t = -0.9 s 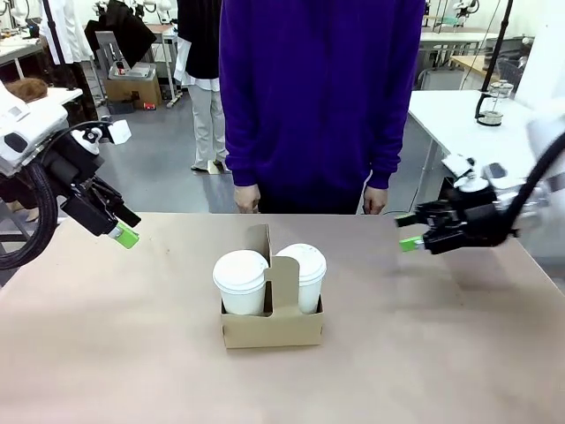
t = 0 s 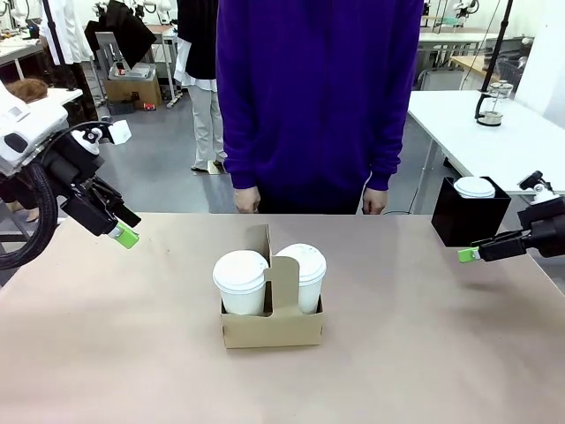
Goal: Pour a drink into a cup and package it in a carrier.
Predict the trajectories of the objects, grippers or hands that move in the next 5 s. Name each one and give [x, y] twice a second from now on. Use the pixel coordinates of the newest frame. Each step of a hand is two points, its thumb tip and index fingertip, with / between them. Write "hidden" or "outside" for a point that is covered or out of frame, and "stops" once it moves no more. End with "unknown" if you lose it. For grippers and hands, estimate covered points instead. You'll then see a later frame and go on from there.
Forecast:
brown cardboard cup carrier: [272, 299] [272, 299] [272, 299] [304, 251] [337, 204] [372, 163] [419, 148] [466, 132] [479, 126] [493, 119] [503, 113]
white lidded paper cup: [242, 288] [242, 288] [242, 288] [284, 242] [326, 196] [370, 157] [425, 142] [479, 126] [491, 121] [503, 115] [513, 110]
white lidded paper cup: [300, 282] [300, 282] [300, 282] [325, 234] [351, 187] [379, 146] [419, 132] [459, 119] [471, 116] [483, 112] [493, 110]
hand on the left: [256, 212]/[250, 216] [265, 231]/[257, 235] [274, 250]/[264, 254] [309, 204]/[300, 210] [344, 158]/[335, 165] [382, 119]/[374, 126] [434, 107]/[428, 114] [486, 95]/[482, 102] [501, 90]/[501, 95] [515, 85]/[520, 89] [526, 80]/[535, 84]
hand on the right: [365, 212]/[372, 216] [364, 206]/[366, 210] [362, 201]/[361, 205] outside outside outside outside outside outside outside outside

